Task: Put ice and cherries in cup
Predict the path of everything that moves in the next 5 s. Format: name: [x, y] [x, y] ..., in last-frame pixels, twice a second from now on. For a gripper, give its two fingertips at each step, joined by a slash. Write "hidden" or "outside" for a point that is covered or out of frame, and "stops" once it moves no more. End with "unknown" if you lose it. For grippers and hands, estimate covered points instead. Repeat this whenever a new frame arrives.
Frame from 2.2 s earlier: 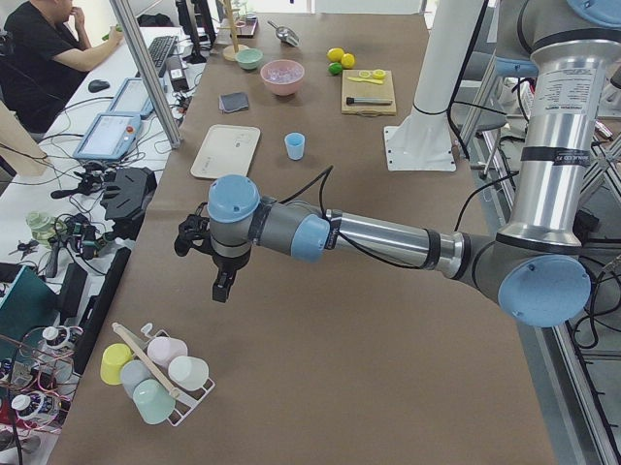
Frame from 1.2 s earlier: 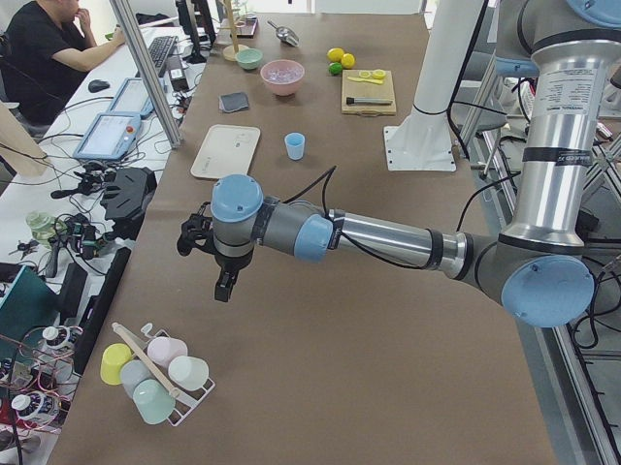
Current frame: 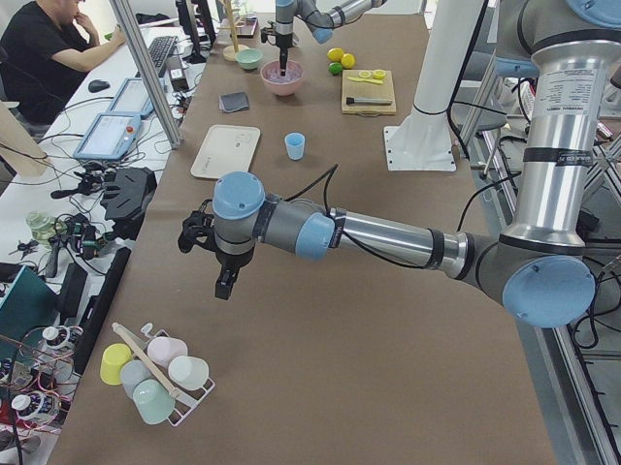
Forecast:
clear ice cube: [284, 78] [284, 78] [284, 78] [284, 79] [283, 98] [282, 114] hidden hidden hidden hidden hidden
robot's right gripper: [284, 74]/[285, 66] [285, 80]/[286, 72] [286, 81]/[287, 76] [282, 78]/[283, 73] [276, 90]/[278, 85] [283, 123]/[287, 117] [293, 136]/[295, 129] [291, 135]/[295, 127] [280, 106]/[284, 95] [274, 78]/[273, 66] [272, 73]/[271, 61]

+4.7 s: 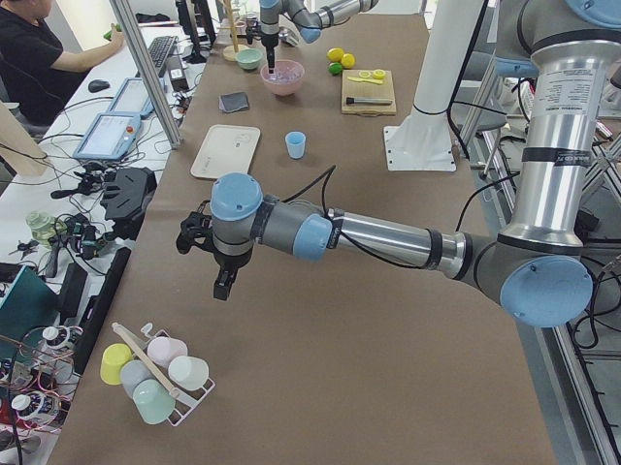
clear ice cube: [277, 78] [277, 78] [277, 78] [278, 84] [282, 95] [285, 105] [296, 126] [298, 134] hidden hidden hidden
robot's left gripper: [225, 293]/[238, 261] [224, 293]/[238, 260] [224, 292]/[237, 259] [224, 292]/[237, 259] [224, 292]/[237, 260] [224, 292]/[237, 259] [222, 292]/[235, 259] [221, 293]/[234, 260] [218, 284]/[231, 252] [217, 234]/[227, 207] [236, 213]/[242, 188]
robot's right gripper: [272, 72]/[270, 60] [273, 75]/[272, 63] [277, 80]/[275, 71] [277, 79]/[277, 76] [274, 75]/[274, 72] [283, 103]/[283, 100] [298, 130]/[298, 127] [298, 134]/[299, 128] [283, 110]/[285, 98] [268, 46]/[267, 36] [282, 11]/[281, 3]

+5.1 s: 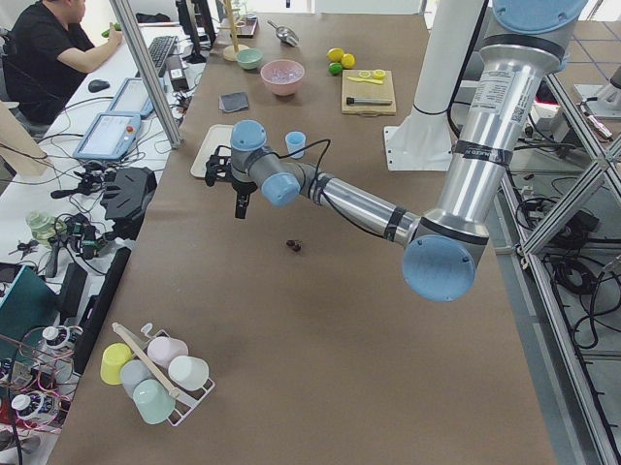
dark red cherries: [294, 245] [294, 245] [294, 245] [294, 245] [294, 245] [283, 209] [272, 171] [283, 154] [294, 138] [302, 127] hidden
robot's left gripper: [241, 216]/[246, 192] [272, 236]/[278, 213] [289, 249]/[294, 227] [296, 254]/[301, 236] [297, 248]/[299, 242] [293, 235]/[295, 230] [277, 174]/[278, 169] [297, 129]/[297, 124] [301, 127]/[301, 121] [292, 142]/[292, 123] [238, 180]/[242, 156]
robot's right gripper: [289, 7]/outside [309, 5]/outside [313, 5]/outside stops

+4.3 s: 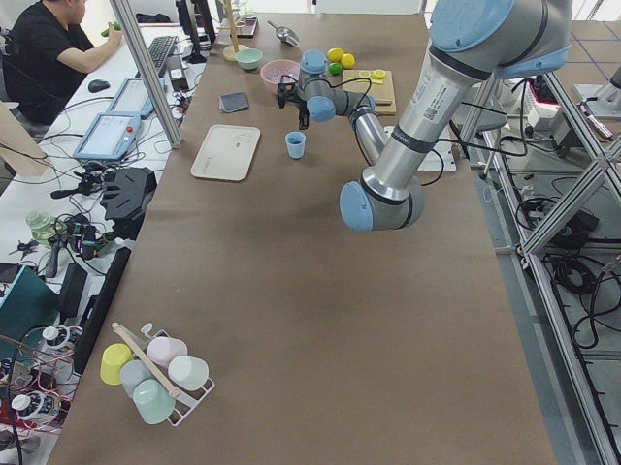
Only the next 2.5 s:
robot's left gripper: [300, 135]/[300, 118] [255, 164]/[258, 142] [225, 223]/[231, 195] [257, 284]/[264, 250] [275, 287]/[282, 252] [257, 305]/[264, 271]

